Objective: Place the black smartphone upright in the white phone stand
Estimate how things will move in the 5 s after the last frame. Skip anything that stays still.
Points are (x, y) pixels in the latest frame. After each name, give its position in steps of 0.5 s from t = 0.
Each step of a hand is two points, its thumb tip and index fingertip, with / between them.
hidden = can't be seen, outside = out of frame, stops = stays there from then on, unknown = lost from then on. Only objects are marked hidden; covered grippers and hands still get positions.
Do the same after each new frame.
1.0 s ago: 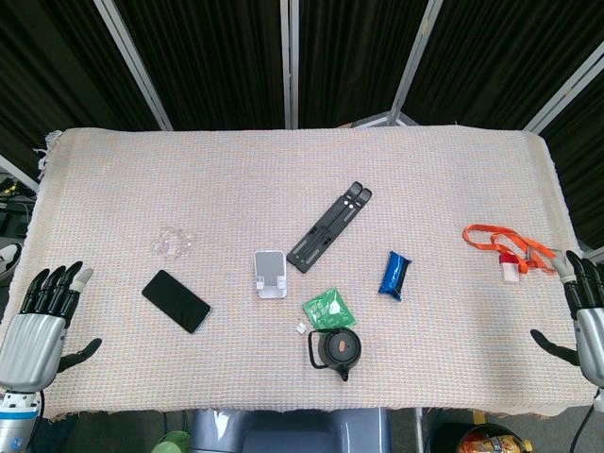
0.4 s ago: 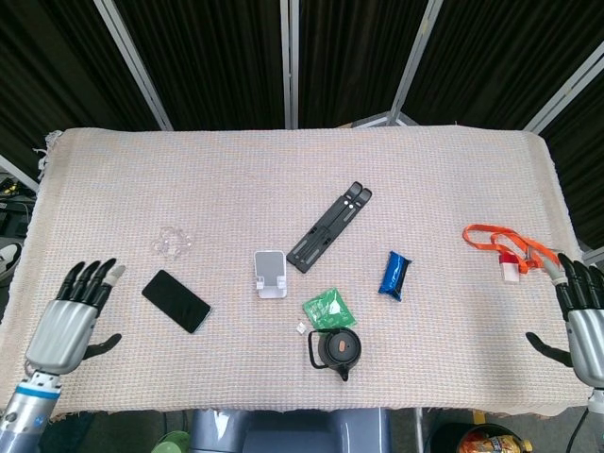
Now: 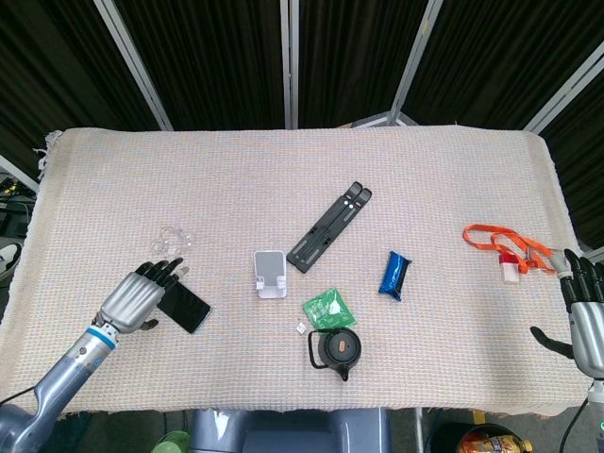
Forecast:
black smartphone: (176, 301) (176, 301) (176, 301) (176, 294) (174, 277) (215, 235) (251, 253) (260, 257) stops
left robot hand: (156, 322)/(187, 269) (167, 319)/(198, 277) (171, 320)/(200, 282) (171, 313)/(195, 285) (168, 298)/(193, 272) (201, 251)/(243, 266) (230, 260)/(270, 281) (239, 261)/(279, 282) (246, 262)/(294, 277) (247, 257)/(310, 263) (208, 264)/(251, 239)
right robot hand: (532, 328)/(551, 255) (538, 327)/(558, 251) (538, 327)/(558, 251) (538, 327)/(559, 251) (539, 327)/(563, 252) (545, 326)/(574, 251) (560, 325)/(598, 252) (566, 324)/(602, 254) (569, 323)/(602, 255) (567, 324)/(602, 255) (561, 327)/(597, 254)

